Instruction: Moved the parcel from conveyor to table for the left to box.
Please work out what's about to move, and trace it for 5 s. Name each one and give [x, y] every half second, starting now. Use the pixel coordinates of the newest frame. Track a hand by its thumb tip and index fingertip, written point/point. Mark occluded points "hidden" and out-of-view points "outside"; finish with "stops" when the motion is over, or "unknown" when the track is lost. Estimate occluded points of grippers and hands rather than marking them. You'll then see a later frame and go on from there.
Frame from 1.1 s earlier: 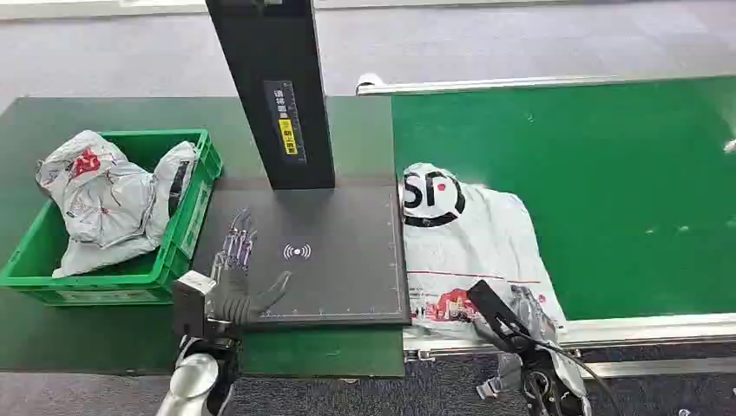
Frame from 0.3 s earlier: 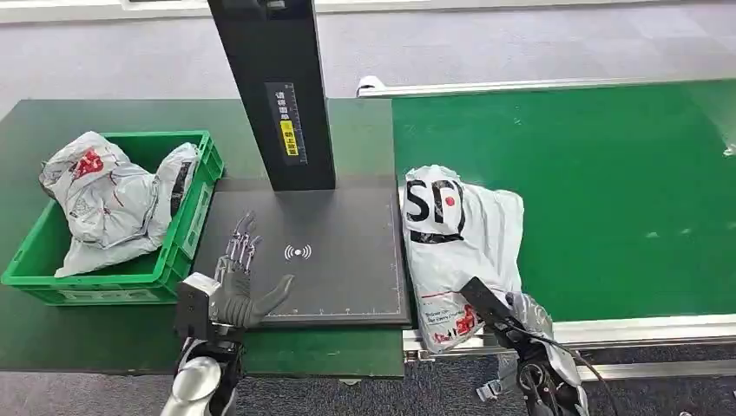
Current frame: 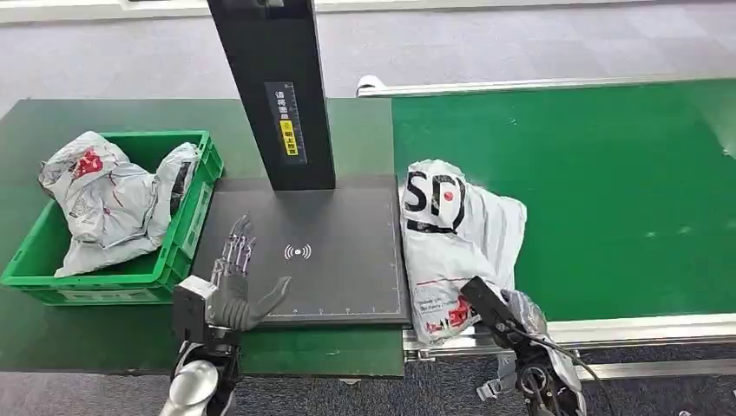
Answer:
white SF plastic parcel: [463, 248] [523, 168] [415, 208] [338, 252] [317, 239] [312, 246] [317, 254] [320, 256] [321, 256] [327, 276] [328, 270]
left robot hand: [289, 277]/[247, 214] [262, 270]/[214, 215] [216, 256]/[131, 214] [205, 251]/[114, 209] [215, 245]/[127, 202] [239, 248]/[167, 197] [308, 288]/[271, 218] [337, 289]/[313, 220] [325, 260]/[317, 222] [322, 262]/[324, 244] [306, 230]/[311, 219]
right robot hand: [474, 306]/[492, 292] [536, 264]/[550, 255] [484, 272]/[497, 253] [412, 274]/[414, 247] [389, 262]/[387, 235] [376, 284]/[371, 221] [396, 304]/[405, 220] [415, 306]/[436, 219] [412, 300]/[438, 213] [419, 294]/[446, 211] [425, 298]/[453, 211]

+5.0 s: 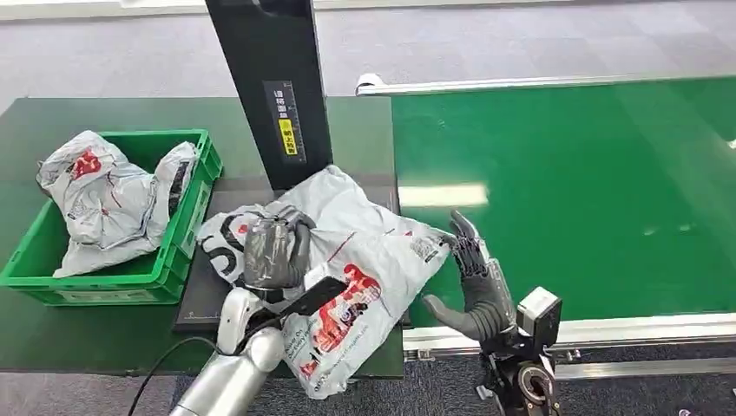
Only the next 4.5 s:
white SF plastic parcel: [328, 270] [227, 215] [126, 160] [115, 156] [117, 172] [116, 178] [118, 177] [124, 170] stops
left robot hand: [306, 230]/[311, 219] [197, 176]/[193, 162] [88, 121]/[76, 104] [108, 122]/[92, 103] [125, 156]/[109, 140] [126, 166]/[103, 148] [135, 155]/[94, 127] [152, 133]/[91, 93] [137, 126]/[60, 60] [109, 179]/[40, 134]
right robot hand: [425, 298]/[453, 211] [430, 300]/[457, 216] [434, 302]/[461, 220] [432, 300]/[459, 218] [428, 298]/[452, 216] [421, 295]/[444, 213] [421, 294]/[444, 213] [425, 296]/[450, 216] [431, 296]/[457, 217] [449, 302]/[473, 216]

